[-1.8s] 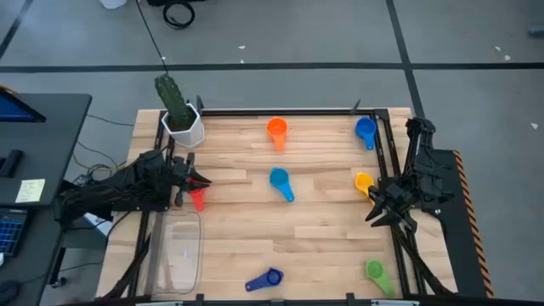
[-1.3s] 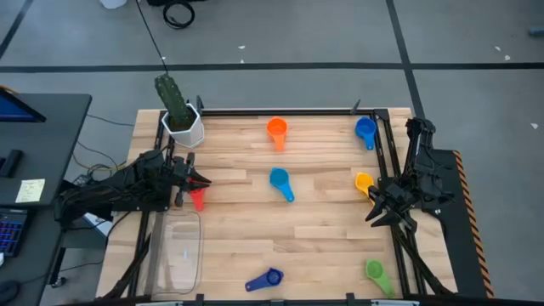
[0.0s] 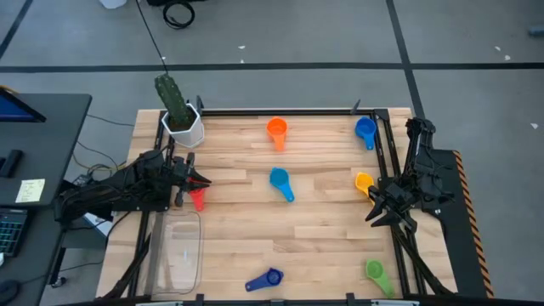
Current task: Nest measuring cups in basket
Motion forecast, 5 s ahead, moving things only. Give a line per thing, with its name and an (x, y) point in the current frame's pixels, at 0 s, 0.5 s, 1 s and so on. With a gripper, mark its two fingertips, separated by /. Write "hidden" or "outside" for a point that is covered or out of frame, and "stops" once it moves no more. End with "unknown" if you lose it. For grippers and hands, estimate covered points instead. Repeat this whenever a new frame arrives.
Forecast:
robot's left gripper: (212, 182)/(211, 185) (212, 182)/(211, 185) (212, 182)/(211, 185) (213, 175)/(213, 178) (213, 172)/(213, 175) (213, 168)/(213, 170) (212, 163)/(213, 166) (201, 148)/(202, 151) (200, 135)/(201, 137) (210, 122)/(211, 125) (210, 122)/(211, 125)
robot's right gripper: (370, 225)/(365, 220) (370, 225)/(365, 220) (370, 225)/(365, 220) (370, 225)/(365, 220) (370, 225)/(365, 220) (370, 225)/(365, 220) (367, 205)/(363, 200) (371, 183)/(367, 179) (378, 146)/(376, 141) (382, 135)/(380, 130) (385, 135)/(382, 130)

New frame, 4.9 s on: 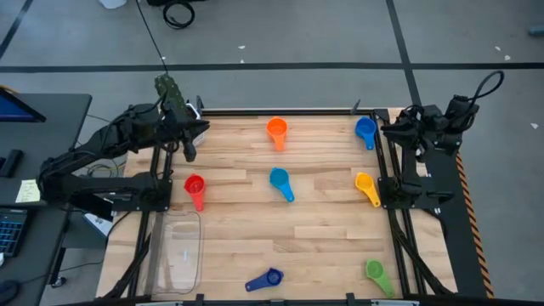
robot's right gripper: (384, 134)/(381, 129) (385, 134)/(382, 130) (383, 133)/(383, 126) (385, 126)/(388, 118) (368, 129)/(374, 122) (339, 125)/(346, 119) (311, 114)/(316, 109) (287, 114)/(291, 108) (275, 125)/(276, 119) (282, 135)/(281, 129) (287, 134)/(285, 129)

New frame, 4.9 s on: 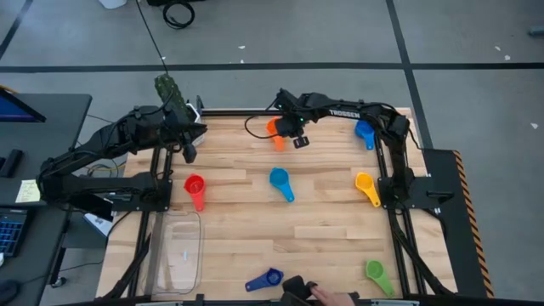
orange measuring cup: (277, 133) (277, 133) (277, 133) (277, 133) (280, 132) (286, 135) (293, 145) (298, 152) stops
robot's right gripper: (288, 134)/(286, 129) (285, 135)/(282, 130) (285, 137)/(283, 132) (286, 136)/(283, 132) (285, 135)/(285, 134) (292, 145)/(292, 144) (306, 157)/(306, 156) (303, 159)/(303, 158) (303, 160)/(302, 157) (302, 156)/(301, 153) (315, 124)/(316, 122)

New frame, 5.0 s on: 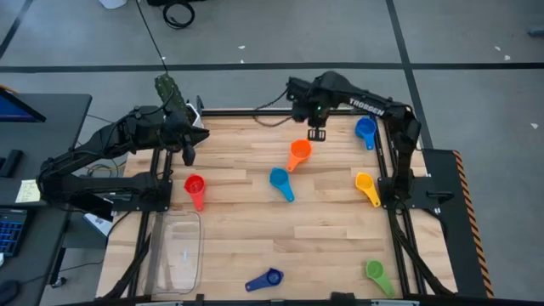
royal blue measuring cup: (366, 132) (366, 132) (366, 132) (366, 132) (366, 132) (366, 132) (366, 132) (365, 132) (357, 132) (339, 132) (317, 138)
robot's left gripper: (210, 131)/(211, 134) (208, 128)/(210, 131) (208, 129)/(209, 131) (205, 128)/(206, 131) (205, 128)/(206, 130) (205, 128)/(206, 130) (205, 128)/(207, 130) (205, 128)/(206, 130) (205, 128)/(206, 130) (202, 124)/(204, 126) (192, 112)/(194, 114)
robot's right gripper: (315, 124)/(316, 122) (334, 104)/(335, 103) (351, 92)/(353, 91) (358, 111)/(360, 110) (354, 126)/(358, 123) (355, 126)/(359, 124) (355, 131)/(360, 128) (356, 135)/(359, 133) (351, 138)/(351, 138) (326, 127)/(326, 127) (308, 131)/(308, 131)

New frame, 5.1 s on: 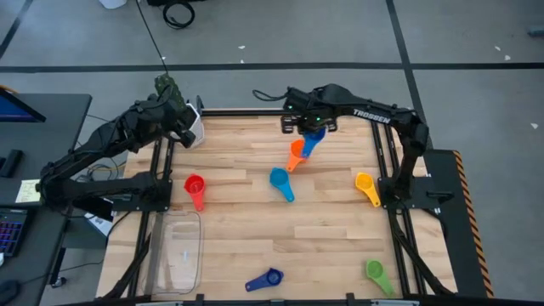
royal blue measuring cup: (313, 139) (298, 152) (300, 149) (302, 149) (303, 149) (303, 151) (300, 152) stops
robot's left gripper: (190, 109)/(192, 112) (186, 105)/(189, 107) (186, 105)/(189, 107) (187, 105)/(189, 108) (186, 105)/(189, 108) (186, 106)/(188, 109) (186, 106)/(188, 109) (186, 106)/(188, 109) (192, 118)/(193, 120) (186, 152)/(188, 153) (185, 173)/(187, 173)
robot's right gripper: (302, 133)/(302, 133) (288, 148)/(288, 148) (290, 145)/(291, 145) (292, 147)/(292, 147) (293, 145)/(293, 145) (294, 148)/(294, 148) (287, 148)/(291, 148) (276, 129)/(280, 128) (273, 127)/(275, 126) (287, 133)/(286, 130) (297, 123)/(296, 120)

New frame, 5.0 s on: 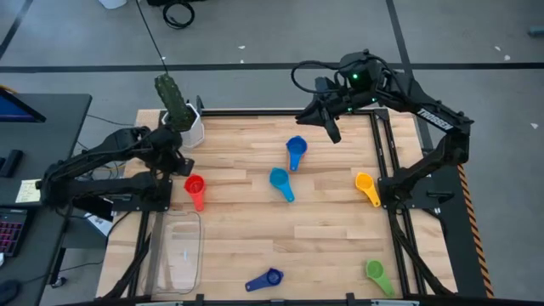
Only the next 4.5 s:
red measuring cup: (196, 191) (196, 191) (196, 191) (196, 191) (195, 191) (194, 191) (202, 187) (228, 169) (255, 150) (284, 147)
robot's left gripper: (185, 173)/(187, 173) (188, 175)/(190, 176) (185, 179)/(190, 181) (197, 186)/(202, 187) (199, 191)/(203, 192) (201, 191)/(205, 193) (213, 187)/(213, 187) (227, 170)/(228, 170) (267, 150)/(268, 150) (293, 147)/(294, 148)
robot's right gripper: (297, 123)/(296, 120) (296, 123)/(296, 120) (296, 123)/(296, 119) (296, 123)/(296, 119) (296, 122)/(296, 118) (296, 121)/(296, 117) (301, 117)/(300, 115) (319, 111)/(319, 109) (332, 109)/(332, 109) (337, 113)/(337, 112)

